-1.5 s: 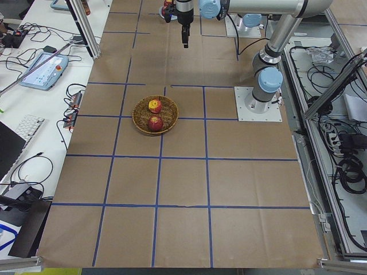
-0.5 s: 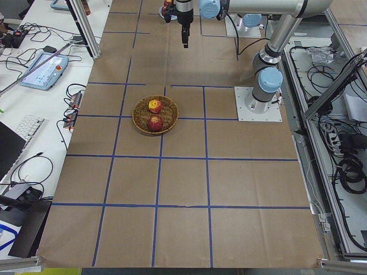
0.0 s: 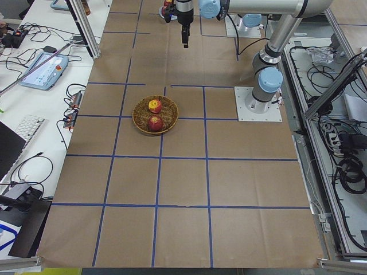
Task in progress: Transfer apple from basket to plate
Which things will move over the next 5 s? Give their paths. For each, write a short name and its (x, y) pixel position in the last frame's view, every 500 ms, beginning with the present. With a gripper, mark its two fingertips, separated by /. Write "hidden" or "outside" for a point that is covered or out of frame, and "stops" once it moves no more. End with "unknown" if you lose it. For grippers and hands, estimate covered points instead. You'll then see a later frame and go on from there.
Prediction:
red-yellow apple: (155, 106) (155, 106) (155, 106) (155, 106) (155, 106) (155, 106) (155, 106) (155, 106) (158, 86) (163, 69) (169, 59)
robot's left gripper: (186, 48)/(188, 37) (188, 49)/(189, 38) (185, 56)/(185, 46) (171, 70)/(171, 60) (151, 89)/(154, 78) (149, 109)/(153, 97) (154, 112)/(157, 100) (155, 111)/(157, 103) (157, 93)/(158, 86) (166, 67)/(165, 61) (172, 58)/(171, 54)

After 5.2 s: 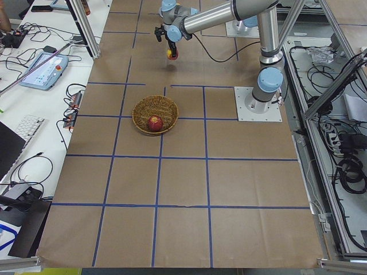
robot's left gripper: (174, 57)/(172, 53) (175, 57)/(173, 53) (175, 57)/(173, 52) (173, 54)/(170, 45) (175, 48)/(173, 38) (186, 38)/(186, 26) (188, 39)/(188, 27) (186, 46)/(187, 34) (189, 50)/(190, 39) stops
robot's right gripper: outside outside outside outside outside outside (165, 16)/(168, 8) (166, 38)/(167, 30) (170, 52)/(171, 44) (172, 58)/(173, 50) (172, 59)/(173, 53)

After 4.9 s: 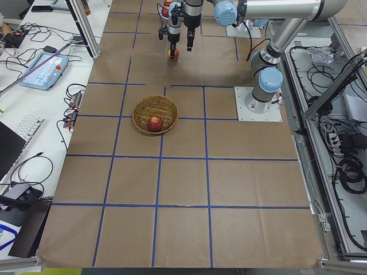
red-yellow apple: (174, 54) hidden hidden hidden hidden hidden hidden (170, 2) stops
robot's right gripper: (172, 59)/(173, 53) (169, 54)/(170, 49) (167, 26)/(168, 21) outside outside (172, 3)/outside (172, 3)/outside (171, 3)/outside (169, 4)/(168, 1) (169, 3)/outside outside

